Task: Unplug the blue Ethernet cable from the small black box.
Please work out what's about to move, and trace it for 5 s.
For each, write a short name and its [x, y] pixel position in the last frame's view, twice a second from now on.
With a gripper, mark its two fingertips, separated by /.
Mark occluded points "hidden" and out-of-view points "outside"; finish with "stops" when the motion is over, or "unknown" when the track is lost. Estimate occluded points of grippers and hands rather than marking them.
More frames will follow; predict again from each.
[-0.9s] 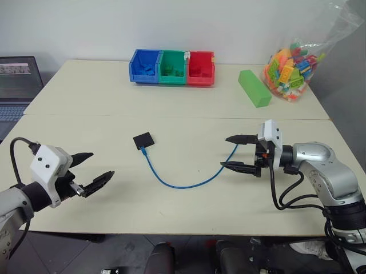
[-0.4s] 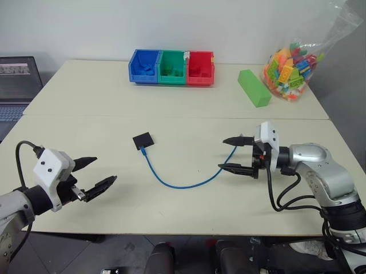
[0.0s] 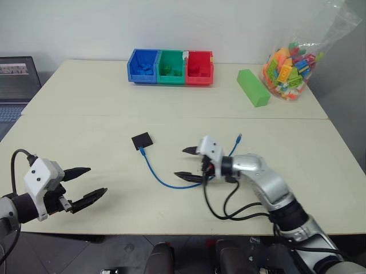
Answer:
small black box: [144, 140] [144, 140] [142, 140] [167, 146] [179, 149] [180, 150] [180, 147] [175, 140] [163, 146] [159, 149] [159, 151]
blue Ethernet cable: [196, 185] [196, 185] [199, 184] [234, 166] [244, 167] [244, 169] [244, 168] [243, 165] [233, 159] stops
left gripper: [91, 169]/[108, 189] [85, 169]/[101, 190] [92, 163]/[108, 184] [111, 163]/[124, 185] [123, 164]/[135, 186] [128, 166]/[138, 189] [131, 163]/[142, 184] [139, 151]/[150, 165] [152, 146]/[158, 156] [160, 147]/[162, 152] [161, 150]/[162, 154]
right gripper: [182, 151]/[174, 173] [156, 158]/[144, 175] [156, 160]/[151, 167] [194, 156]/[192, 159] [202, 156]/[198, 166] [192, 153]/[187, 163] [190, 153]/[187, 159] [188, 144]/[186, 148] [178, 147]/[177, 152] [174, 148]/[174, 153] [178, 150]/[180, 163]

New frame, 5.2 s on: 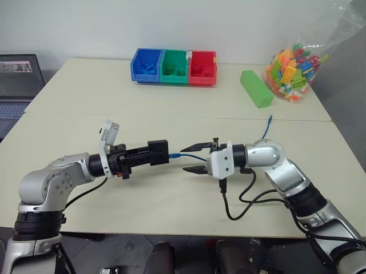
small black box: [158, 152] [163, 156] [167, 158] [168, 158] [165, 162] [154, 170] [143, 156] [131, 143] [121, 135] [121, 136] [121, 138]
blue Ethernet cable: [231, 160] [231, 163] [233, 165] [234, 167] [240, 177] [249, 186] [254, 176] [258, 166] [261, 158] stops
left gripper: [161, 151]/[162, 155] [165, 154]/[165, 158] [169, 156]/[169, 160] [170, 156]/[170, 161] [168, 160]/[167, 165] [157, 169]/[157, 174] [143, 155]/[146, 159] [129, 142]/[135, 145] [118, 132]/[126, 136] [103, 137]/[119, 144] [88, 142]/[111, 152]
right gripper: [180, 151]/[182, 168] [179, 154]/[178, 170] [177, 158]/[175, 171] [178, 160]/[176, 171] [182, 164]/[181, 169] [198, 167]/[197, 172] [194, 156]/[191, 167] [189, 145]/[184, 162] [185, 135]/[178, 155] [197, 136]/[191, 156] [209, 137]/[203, 157]

